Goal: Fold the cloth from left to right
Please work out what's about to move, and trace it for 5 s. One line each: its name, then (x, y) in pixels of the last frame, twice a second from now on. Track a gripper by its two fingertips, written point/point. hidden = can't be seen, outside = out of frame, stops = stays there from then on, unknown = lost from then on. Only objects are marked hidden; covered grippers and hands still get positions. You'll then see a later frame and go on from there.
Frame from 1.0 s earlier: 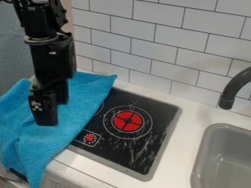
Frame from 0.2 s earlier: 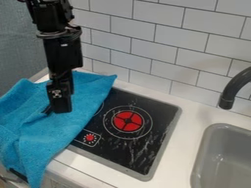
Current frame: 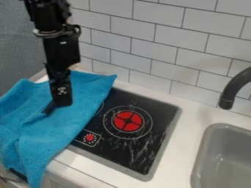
blue cloth: (49, 116) (49, 116) (49, 116) (49, 116) (49, 116) (49, 116) (49, 116) (50, 115) (54, 118) (63, 122) (72, 126)
black robot gripper: (64, 105)/(58, 88) (55, 102)/(33, 87) (49, 113)/(24, 102) (51, 118)/(28, 108) (45, 118)/(33, 112) (44, 116)/(38, 112) (52, 108)/(46, 104) (75, 96)/(70, 93) (113, 108)/(107, 104) (135, 124)/(127, 119) (158, 141)/(147, 135)

